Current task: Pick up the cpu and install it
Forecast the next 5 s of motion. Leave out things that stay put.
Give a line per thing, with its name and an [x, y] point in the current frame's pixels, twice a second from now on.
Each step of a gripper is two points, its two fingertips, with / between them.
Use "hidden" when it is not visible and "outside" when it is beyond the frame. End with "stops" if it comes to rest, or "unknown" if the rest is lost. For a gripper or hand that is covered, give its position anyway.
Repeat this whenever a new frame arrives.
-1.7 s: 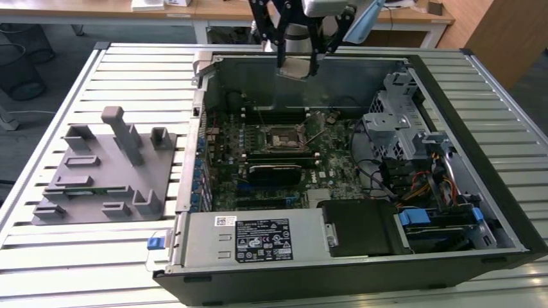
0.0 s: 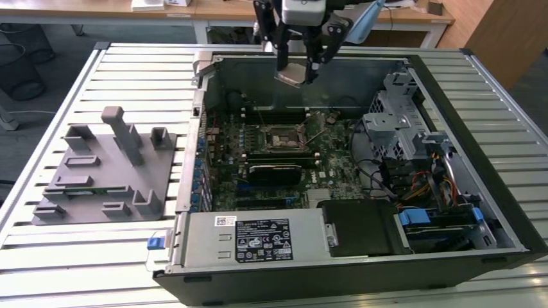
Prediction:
silver square CPU: [294, 74] [294, 77] [293, 79] [293, 81] [292, 83] [292, 84] [291, 86] [291, 87] [290, 89] stops
gripper: [307, 86]/[284, 76] [305, 89]/[284, 78] [304, 92]/[284, 80] [303, 94]/[285, 81] [302, 96]/[285, 83] [300, 99]/[286, 84] [299, 101]/[286, 85] [297, 102]/[287, 86] [297, 102]/[287, 86] [295, 103]/[287, 87] [294, 106]/[287, 90]

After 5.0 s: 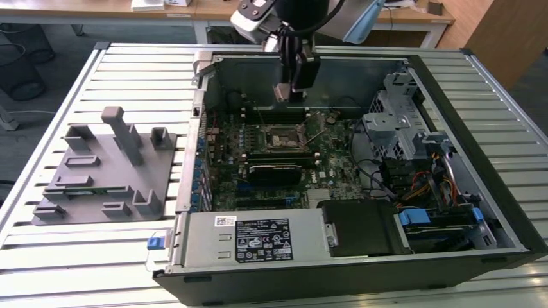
silver square CPU: [289, 92] [289, 93] [289, 96] [288, 100] [288, 102] [288, 105] [289, 108] [289, 111] [289, 113] [289, 116] [289, 118]
gripper: [294, 106]/[287, 90] [292, 109]/[287, 93] [292, 112]/[287, 96] [291, 114]/[287, 98] [290, 117]/[287, 101] [291, 120]/[287, 104] [292, 123]/[288, 107] [292, 126]/[288, 110] [292, 129]/[288, 113] stops

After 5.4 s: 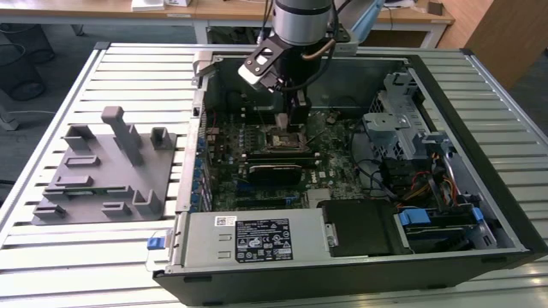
silver square CPU: [289, 120] [289, 121] [288, 124] [287, 126] [287, 127] [286, 130] [286, 131] stops
gripper: [291, 135]/[287, 119] [290, 136]/[287, 120] [290, 138]/[286, 122] [289, 140]/[286, 125] [288, 141]/[286, 126] [288, 142]/[285, 127] [287, 145]/[285, 130] stops

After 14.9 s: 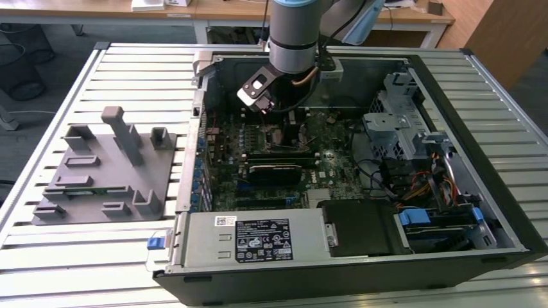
gripper: [285, 149]/[282, 132] [285, 145]/[283, 135] [284, 141]/[284, 137] [284, 139]/[284, 139] [284, 138]/[284, 138] [284, 138]/[284, 138] [284, 137]/[284, 137] [284, 136]/[284, 136] [285, 135]/[285, 134] stops

